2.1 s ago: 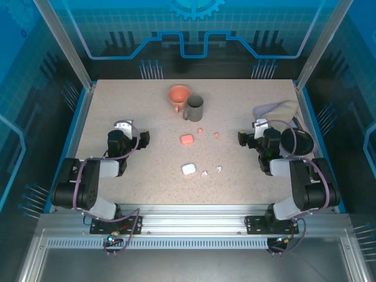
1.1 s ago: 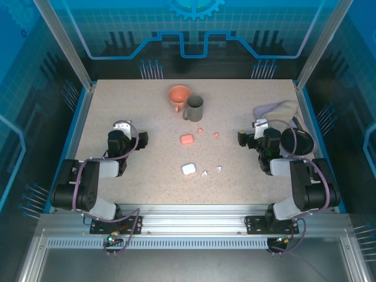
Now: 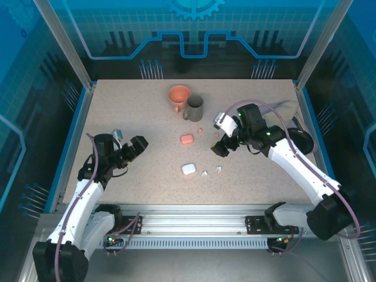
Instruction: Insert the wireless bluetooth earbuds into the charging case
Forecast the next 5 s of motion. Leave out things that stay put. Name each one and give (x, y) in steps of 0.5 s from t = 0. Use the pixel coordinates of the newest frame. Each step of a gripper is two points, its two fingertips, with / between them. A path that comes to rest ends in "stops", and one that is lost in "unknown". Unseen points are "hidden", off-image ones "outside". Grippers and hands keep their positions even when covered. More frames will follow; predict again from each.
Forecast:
white charging case: (189, 169) (189, 169) (189, 169) (189, 169) (189, 169) (188, 169) (188, 168) (188, 162) (190, 152) (192, 146) (187, 149)
robot's left gripper: (133, 153)/(146, 142) (136, 157)/(148, 145) (135, 159)/(148, 147) (135, 160)/(147, 148) (135, 160)/(147, 148) (135, 160)/(147, 148) (135, 160)/(147, 148) (142, 157)/(153, 146) (162, 154)/(171, 147) (176, 149)/(184, 145) (179, 146)/(188, 144)
robot's right gripper: (213, 146)/(225, 128) (204, 165)/(205, 144) (195, 170)/(193, 155) (193, 174)/(190, 160) (194, 175)/(191, 163) (193, 175)/(191, 166) (193, 174)/(191, 166) (192, 167)/(191, 159) (194, 154)/(194, 145) (194, 151)/(195, 142) (197, 151)/(198, 143)

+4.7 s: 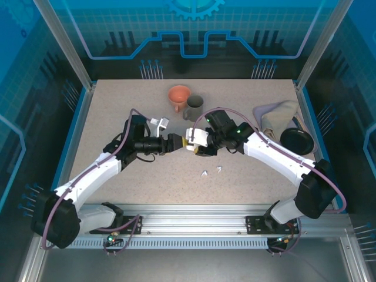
white charging case: (192, 146) (183, 153) (182, 151) (182, 151) (182, 151) (183, 155) (187, 161) hidden hidden hidden hidden
robot's left gripper: (179, 147)/(187, 144) (176, 144)/(185, 143) (154, 146)/(164, 141) (145, 149)/(157, 142) (134, 152)/(149, 146) (133, 154)/(149, 148) (134, 155)/(149, 148) (134, 155)/(150, 148) (139, 155)/(153, 145) stops
robot's right gripper: (196, 150)/(197, 142) (197, 150)/(198, 143) (198, 152)/(201, 142) (181, 152)/(192, 144) (166, 153)/(178, 146) (166, 155)/(178, 148) (176, 162)/(188, 155) (184, 172)/(195, 162) (181, 172)/(192, 159) (182, 171)/(194, 161) (184, 170)/(193, 163)

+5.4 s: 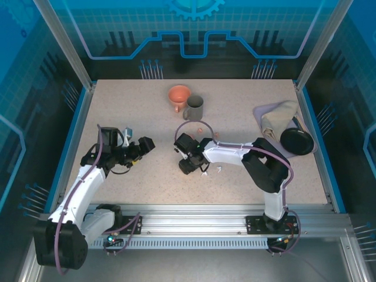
robot's left gripper: (141, 156)/(154, 146) (151, 162)/(161, 153) (157, 162)/(164, 153) (162, 165)/(170, 156) (167, 163)/(175, 155) (164, 161)/(173, 152) (158, 157)/(167, 149) (155, 159)/(165, 151) (154, 160)/(164, 152) (154, 160)/(164, 152) (161, 159)/(169, 151)
robot's right gripper: (186, 168)/(193, 163) (188, 167)/(193, 161) (189, 167)/(193, 160) (190, 168)/(194, 162) (191, 168)/(195, 162) (190, 170)/(197, 159) stops

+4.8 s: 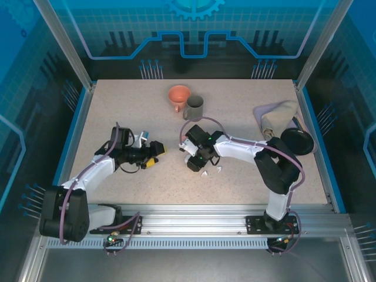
white charging case: (190, 160) (186, 157) (183, 156) (181, 149) (178, 147) (180, 150) stops
robot's left gripper: (158, 160)/(167, 152) (170, 162)/(178, 154) (181, 159)/(184, 156) (180, 154)/(182, 153) (174, 147)/(176, 149) (178, 150)/(179, 154) stops
robot's right gripper: (192, 166)/(197, 160) (188, 164)/(192, 157) (184, 164)/(188, 156) (187, 162)/(196, 148) (203, 158)/(213, 139) (200, 160)/(207, 138) (186, 155)/(189, 135) (183, 154)/(186, 137) (184, 153)/(187, 137) (187, 149)/(191, 133) (207, 143)/(218, 132)

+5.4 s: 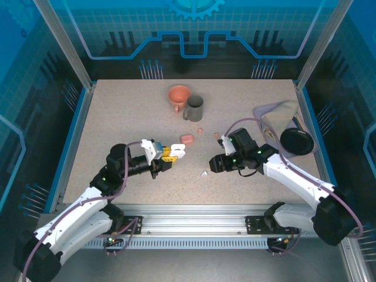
white charging case: (177, 151) (177, 151) (177, 151) (177, 151) (177, 150) (177, 150) (177, 150) (177, 150) (178, 149) (181, 148) (184, 146)
white earbud: (204, 173) (204, 173) hidden hidden hidden hidden hidden hidden hidden (210, 149) (198, 142)
robot's left gripper: (175, 153)/(176, 157) (175, 153)/(176, 157) (175, 153)/(176, 157) (174, 152)/(176, 156) (174, 152)/(176, 156) (174, 152)/(176, 156) (174, 152)/(176, 156) (174, 152)/(176, 156) (175, 152)/(177, 156) (178, 151)/(179, 154) (182, 148)/(184, 152)
robot's right gripper: (211, 166)/(221, 164) (203, 170)/(212, 168) (201, 172)/(209, 171) (203, 174)/(209, 173) (203, 174)/(208, 173) (201, 173)/(205, 172) (200, 173)/(204, 172) (202, 173)/(206, 172) (207, 166)/(210, 164) (212, 150)/(215, 146) (199, 140)/(201, 135)

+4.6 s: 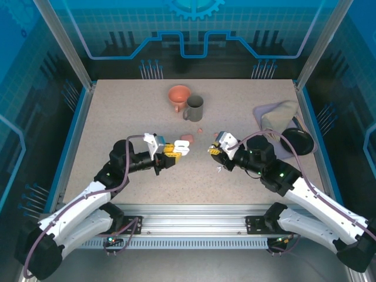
white earbud: (210, 149) (195, 142) (184, 143) (181, 144) stops
robot's right gripper: (211, 149)/(213, 145) (196, 140)/(198, 134) (186, 147)/(187, 141) (183, 144)/(184, 138) (182, 147)/(183, 141) (183, 150)/(183, 143) (181, 153)/(182, 142) (195, 143)/(202, 125) (219, 144)/(233, 137) (220, 169)/(231, 166) (216, 167)/(225, 165)

